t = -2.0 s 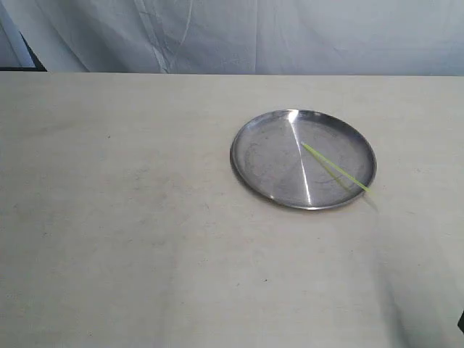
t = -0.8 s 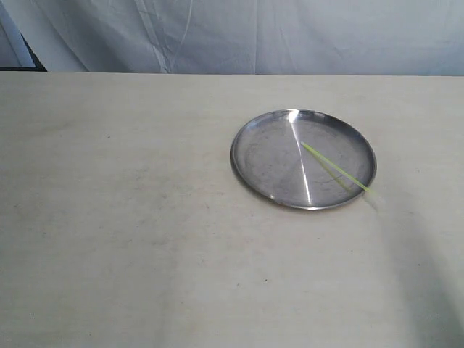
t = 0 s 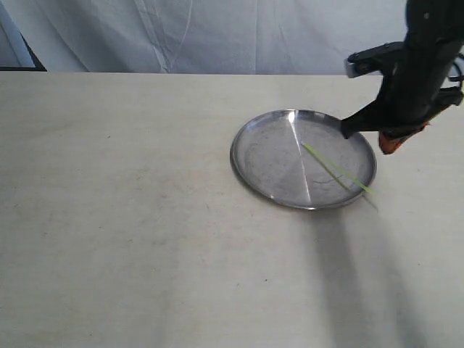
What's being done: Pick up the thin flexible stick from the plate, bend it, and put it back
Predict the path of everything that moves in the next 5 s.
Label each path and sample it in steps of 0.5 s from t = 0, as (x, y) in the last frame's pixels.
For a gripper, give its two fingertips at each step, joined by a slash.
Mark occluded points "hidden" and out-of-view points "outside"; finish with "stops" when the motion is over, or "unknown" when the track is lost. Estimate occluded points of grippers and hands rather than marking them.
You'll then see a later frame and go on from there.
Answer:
thin yellow-green glow stick: (338, 168) (338, 168) (338, 168) (334, 132) (330, 97) (327, 84) (327, 164) (321, 196) (316, 174) (312, 174) (298, 175)
robot's left gripper: outside outside outside outside outside outside outside (204, 156)/(205, 154) (215, 78)/(211, 62) (214, 76)/(213, 66) (247, 131)/(259, 118)
robot's right gripper: (382, 150)/(382, 150) (334, 159)/(361, 141) (340, 193)/(367, 176) (350, 189)/(353, 187) (349, 122)/(352, 121) (330, 104)/(334, 103) (317, 201)/(320, 200) (299, 221)/(301, 220) (302, 208)/(305, 207) (298, 212)/(300, 211) (283, 206)/(285, 206)

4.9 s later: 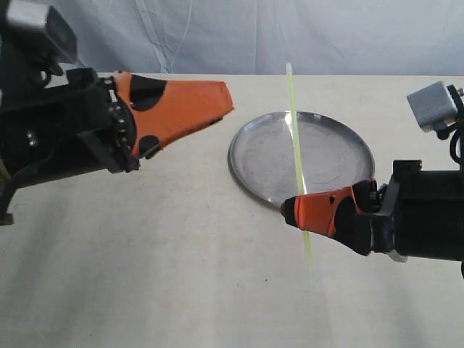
thin yellow-green glow stick: (300, 173) (287, 185) (285, 181) (292, 174) (296, 174) (298, 175) (297, 166) (301, 152) (305, 136) (301, 133) (291, 141)
robot's left gripper: (227, 107)/(234, 97) (296, 162)/(317, 152) (321, 120)/(322, 120) (330, 114)/(331, 114) (330, 110)/(331, 110) (332, 113)/(333, 113) (342, 83)/(343, 83) (333, 110)/(334, 111) (347, 63)/(348, 63) (307, 130)/(308, 130) (345, 66)/(346, 66)
robot's right gripper: (286, 209)/(288, 208) (272, 223)/(274, 222) (271, 225)/(272, 224) (270, 239)/(291, 223) (272, 260)/(273, 259) (289, 244)/(290, 242) (283, 241)/(284, 240) (303, 226)/(304, 225) (305, 208)/(307, 207) (278, 201)/(278, 200) (251, 222)/(252, 221)

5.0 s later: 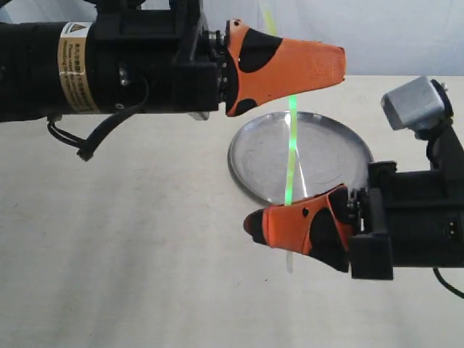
thin yellow-green glow stick: (291, 141) (291, 151) (270, 158) (282, 140) (283, 137) (289, 142) (308, 144) (292, 141) (297, 163) (298, 167) (298, 167)
robot's left gripper: (345, 66)/(346, 66) (316, 110)/(317, 110) (307, 102)/(308, 103) (325, 116)/(326, 116) (311, 88)/(312, 89) (296, 73)/(325, 99) (278, 27)/(308, 52) (255, 6)/(255, 6) outside outside outside
robot's right gripper: (251, 222)/(252, 221) (294, 214)/(295, 213) (244, 232)/(245, 231) (298, 159)/(299, 159) (271, 222)/(272, 221) (280, 216)/(281, 215) (318, 204)/(319, 204) (313, 177)/(314, 177) (315, 169)/(341, 160) (385, 103)/(386, 103) (459, 149)/(459, 149)

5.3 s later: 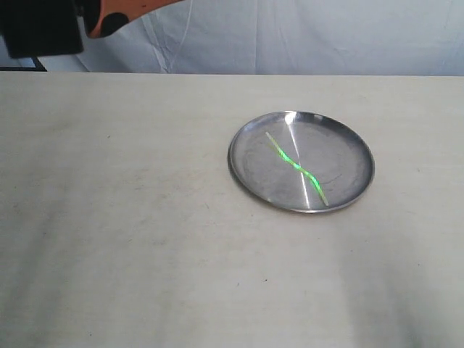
robot's left gripper: outside outside outside (149, 37)/(149, 37) (21, 118)/(21, 118) outside outside outside outside outside outside

